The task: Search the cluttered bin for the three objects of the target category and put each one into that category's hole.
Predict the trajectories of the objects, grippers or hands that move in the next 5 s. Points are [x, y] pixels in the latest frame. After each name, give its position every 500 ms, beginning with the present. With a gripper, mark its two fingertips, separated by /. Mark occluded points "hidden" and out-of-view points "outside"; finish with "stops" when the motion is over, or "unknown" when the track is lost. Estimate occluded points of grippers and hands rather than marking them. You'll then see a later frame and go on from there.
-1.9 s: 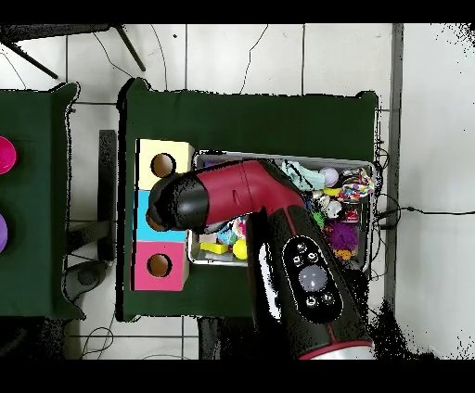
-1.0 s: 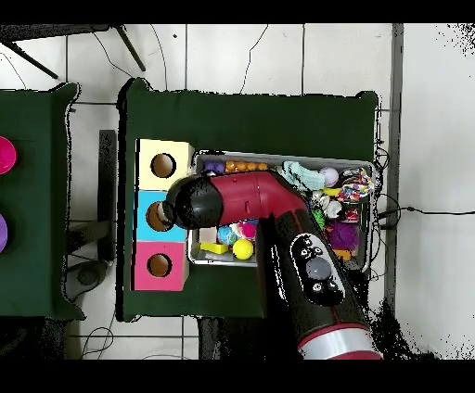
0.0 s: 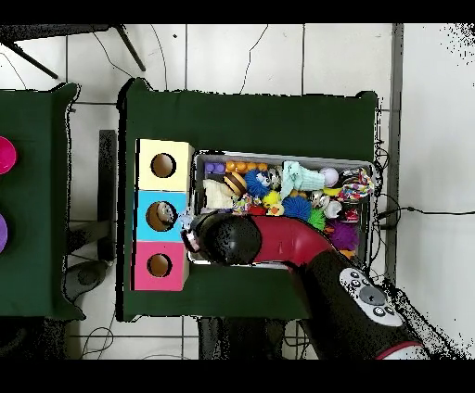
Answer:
gray-blue plush toy: [187, 220] [170, 214] [156, 217] [140, 225] [130, 228] [123, 227] [120, 221] [125, 204] [141, 197] [139, 200] [136, 204]
gripper: [195, 229]/[200, 225] [176, 223]/[181, 219] [160, 227]/[165, 222] [149, 234]/[153, 229] [142, 235]/[146, 230] [139, 235]/[143, 229] [134, 226]/[138, 220] [141, 210]/[145, 204] [150, 203]/[154, 198] [148, 207]/[151, 201] [144, 211]/[148, 206]

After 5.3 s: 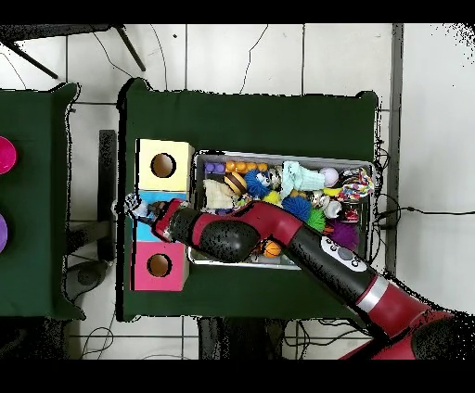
gray-blue plush toy: [134, 206] [136, 209] [142, 209] [146, 207] [151, 208] [157, 212] [162, 214] stops
gripper: [143, 213]/[147, 208] [145, 217]/[148, 212] [152, 215]/[155, 209] [155, 212]/[157, 206] [155, 212]/[161, 198] [158, 218]/[163, 203] [160, 220]/[165, 206] [170, 223]/[175, 208] [181, 220]/[186, 205] [192, 216]/[196, 201] [211, 207]/[215, 192]

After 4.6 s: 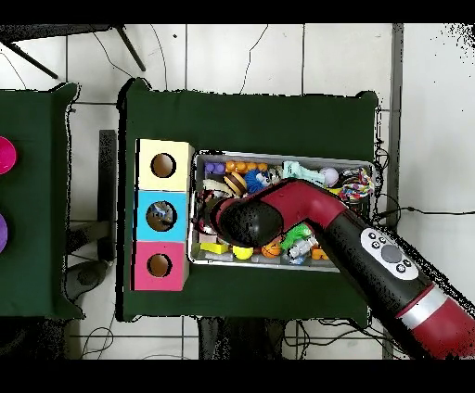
gripper: [195, 215]/[199, 200] [214, 205]/[219, 190] [232, 198]/[238, 184] [246, 198]/[251, 184] [262, 199]/[268, 185] [279, 190]/[286, 176] [298, 180]/[306, 167] [304, 178]/[312, 165] [307, 180]/[314, 167] [312, 180]/[318, 167] [309, 181]/[314, 168]

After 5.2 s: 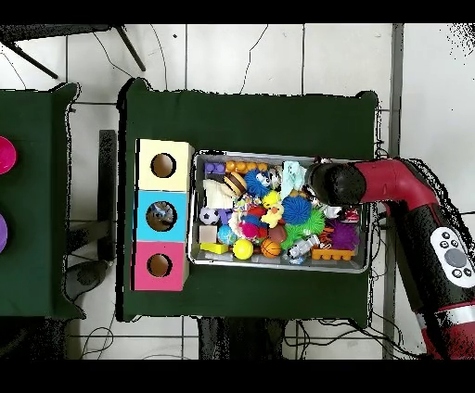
light blue cloth: [301, 178] [301, 178] [301, 178] [301, 178] [301, 178] [298, 184] [295, 196] hidden [276, 208] hidden hidden
gripper: [308, 181]/[313, 168] [309, 181]/[314, 168] [310, 179]/[315, 167] [312, 172]/[312, 172] [313, 174]/[313, 174] [315, 189]/[315, 189] [313, 206]/[313, 206] [297, 219]/[297, 219] [279, 233]/[279, 233] [253, 243]/[253, 243] [236, 238]/[236, 238]

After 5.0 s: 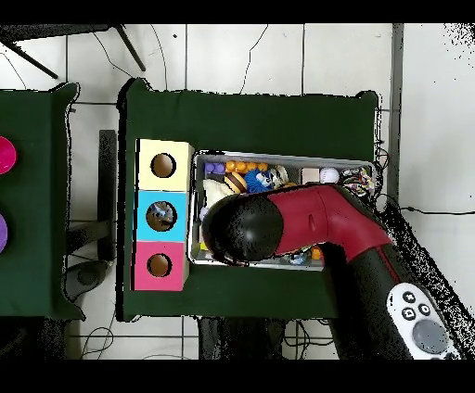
light blue cloth: hidden hidden [218, 205] [222, 199] [224, 196] stops
gripper: [236, 238]/[236, 238] [223, 226]/[223, 226] [216, 205]/[216, 205] [226, 199]/[226, 199] [238, 203]/[238, 203] [243, 208]/[247, 193] [246, 203]/[251, 188] [265, 188]/[271, 173] [287, 188]/[292, 174] [291, 192]/[296, 179] [296, 203]/[301, 190]

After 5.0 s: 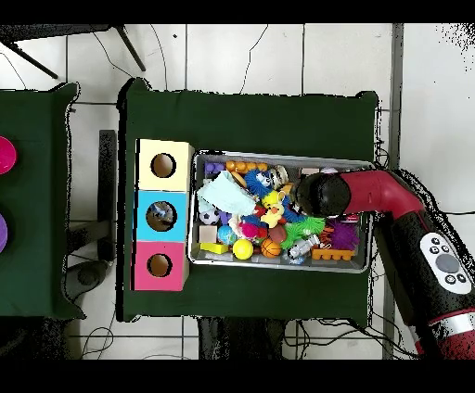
blue spiky ball: [296, 209] [295, 208] [295, 208] [295, 208] [295, 207] [293, 204] [292, 201] [292, 200] [283, 198] [273, 199] [266, 205]
gripper: [296, 203]/[301, 190] [310, 216]/[315, 203] [307, 216]/[312, 204] [301, 221]/[306, 208] [297, 220]/[302, 208] [294, 208]/[298, 199] [297, 202]/[297, 202] [297, 202]/[297, 202] [293, 201]/[293, 201] [285, 200]/[285, 200] [278, 207]/[278, 207]

